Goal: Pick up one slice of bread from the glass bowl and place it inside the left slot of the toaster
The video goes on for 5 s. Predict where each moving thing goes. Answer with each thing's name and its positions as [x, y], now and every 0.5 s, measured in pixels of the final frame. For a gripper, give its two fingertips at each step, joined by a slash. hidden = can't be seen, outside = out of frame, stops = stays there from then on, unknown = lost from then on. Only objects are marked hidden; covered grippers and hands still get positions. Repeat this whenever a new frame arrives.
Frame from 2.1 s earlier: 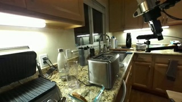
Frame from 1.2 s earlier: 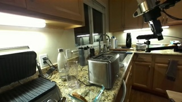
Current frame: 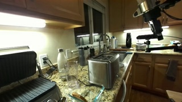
gripper: [156, 38]/[160, 40] [152, 40]/[157, 42] [145, 45]/[151, 48] [139, 50]/[145, 55] [131, 52]/[137, 57] [124, 55]/[129, 60] [113, 59]/[115, 64] [103, 68]/[104, 75] [99, 75]/[98, 83] [94, 80]/[90, 88] [89, 86]/[85, 94]

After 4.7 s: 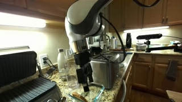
slice of bread: [80, 99] [80, 99] [80, 99] [80, 99] [80, 99] [82, 96] [83, 90] [85, 83] [89, 69] [94, 59] [99, 55]
gripper: [91, 83]/[87, 91] [87, 87]/[82, 96] [84, 89]/[79, 98] [84, 91]/[78, 101] [82, 94]/[79, 101] [80, 95]/[78, 97] [81, 92]/[80, 93] [83, 82]/[82, 83] [88, 67]/[87, 68] [93, 56]/[92, 57] [101, 46]/[99, 47]

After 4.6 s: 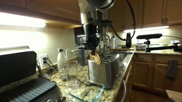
slice of bread: [95, 58] [100, 54] [106, 51] [110, 48] [105, 48] [103, 52] [103, 53] [106, 52] [107, 52] hidden hidden
gripper: [94, 54]/[93, 55] [102, 45]/[101, 46] [110, 46]/[108, 47] [111, 45]/[109, 45] [106, 44]/[105, 44] [104, 50]/[102, 50] [104, 50]/[103, 50] [108, 49]/[106, 50] [108, 49]/[107, 49] [110, 50]/[105, 51] [111, 50]/[104, 51]

